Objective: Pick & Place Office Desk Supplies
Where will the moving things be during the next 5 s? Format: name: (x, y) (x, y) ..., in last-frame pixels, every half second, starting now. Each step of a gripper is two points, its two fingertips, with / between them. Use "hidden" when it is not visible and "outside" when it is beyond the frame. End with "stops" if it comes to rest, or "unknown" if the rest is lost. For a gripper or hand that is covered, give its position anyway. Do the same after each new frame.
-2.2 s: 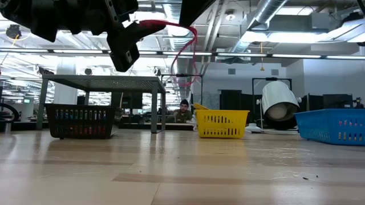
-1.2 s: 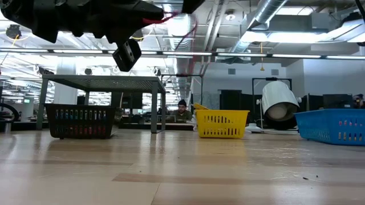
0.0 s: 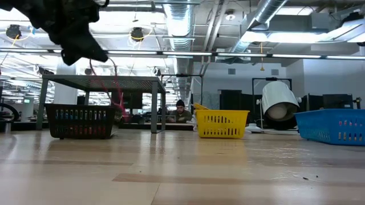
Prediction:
red cable: (111, 91) (106, 79) (96, 88) (90, 108) (86, 129) (86, 129) (86, 129) hidden hidden hidden hidden
black plastic basket: (84, 121) (84, 121) (84, 121) (84, 121) (84, 121) (84, 121) (84, 121) (84, 121) (85, 121) (90, 121) (78, 113)
robot's left gripper: (107, 61)/(107, 61) (110, 35)/(110, 35) (100, 51)/(100, 51) (90, 69)/(89, 62) (66, 87)/(59, 75) (80, 90)/(74, 87) (78, 101)/(71, 102) (77, 118)/(68, 123) (81, 134)/(75, 139) (79, 137)/(79, 137) (58, 135)/(58, 135)

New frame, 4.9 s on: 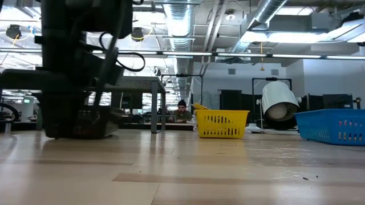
black plastic basket: (80, 121) (72, 89) (74, 63) (76, 41) (79, 50) (80, 56) (78, 65) (77, 67) stops
robot's left gripper: (66, 136)/(66, 136) (56, 106)/(56, 106) (47, 61)/(47, 61) (61, 46)/(61, 46) (68, 55)/(68, 55) (66, 58)/(66, 58) (65, 71)/(65, 71) (64, 76)/(63, 76) (67, 73)/(63, 73) (67, 68)/(64, 67) (65, 59)/(62, 58)

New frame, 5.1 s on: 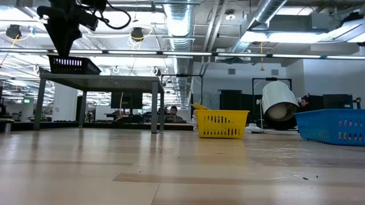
robot's left gripper: (65, 58)/(61, 56) (73, 38)/(71, 37) (82, 32)/(80, 30) (103, 1)/outside outside outside outside outside (121, 2)/outside stops
robot's right gripper: outside outside outside outside outside (207, 38)/(206, 41) (226, 94)/(225, 93) (227, 108)/(226, 107) (233, 111)/(231, 110) (230, 102)/(229, 103) (226, 109)/(225, 109)

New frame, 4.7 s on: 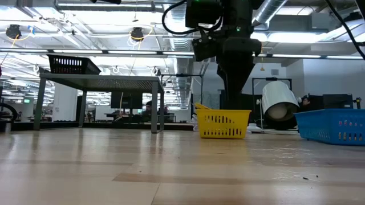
yellow plastic basket: (223, 124) (223, 124) (220, 124) (220, 124) (200, 109) (184, 105) (172, 112) (161, 119) (156, 122) stops
yellow packet: (209, 112) (209, 112) (209, 102) (207, 106) hidden hidden hidden (135, 107) stops
robot's left gripper: (121, 3)/outside (121, 3)/outside (121, 3)/outside (126, 16)/(122, 10) (135, 43)/(130, 41) (137, 42)/(131, 38) (136, 41)/(130, 38) (136, 41)/(130, 38) (130, 38)/(123, 32) (149, 45)/(142, 34) (171, 96)/(168, 95)
robot's right gripper: (230, 104)/(228, 104) (226, 115)/(225, 115) (226, 126)/(226, 125) (225, 125)/(225, 125) (208, 105)/(208, 105) (188, 94)/(188, 94) (169, 107)/(169, 107) (168, 103)/(168, 105) (170, 87)/(171, 95) outside/(204, 8) outside

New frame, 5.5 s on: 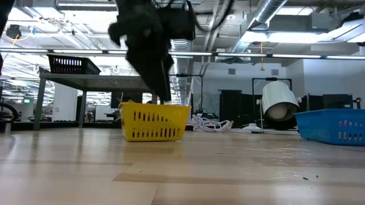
yellow plastic basket: (155, 122) (155, 122) (155, 122) (147, 115) (135, 103) (123, 92) (103, 52) (109, 36) (113, 45) (111, 57) (111, 64)
robot's left gripper: (168, 103)/(165, 103) (172, 89)/(170, 87) (173, 112)/(172, 113) (170, 128)/(168, 131) (166, 137)/(165, 138) (145, 109)/(145, 109) (109, 61)/(109, 61) (122, 31)/(122, 31) (122, 43)/(122, 43) (123, 60)/(123, 60) (120, 64)/(120, 64)

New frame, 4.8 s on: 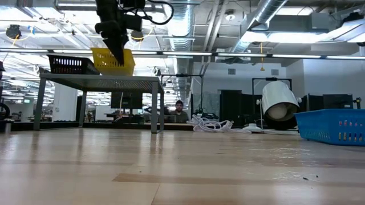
yellow plastic basket: (113, 61) (107, 67) (110, 68) stops
blue plastic basket: (336, 127) (336, 127) (336, 127) (336, 127) (336, 127) (336, 127) (336, 127) (336, 127) (333, 125) (325, 121) (317, 117)
robot's left gripper: (122, 64)/(122, 64) (114, 73)/(114, 73) (119, 76)/(119, 76) (116, 76)/(115, 77) (120, 57)/(119, 57) outside (194, 17)/(192, 9) (199, 13)/(199, 5) (199, 13)/(199, 5) (199, 13)/(199, 5) (194, 27)/(193, 20)
robot's right gripper: outside outside outside outside outside outside/(294, 4) (349, 76)/(343, 77) outside/(359, 112) (364, 112)/(357, 111) (364, 128)/(360, 127) (347, 124)/(346, 124)

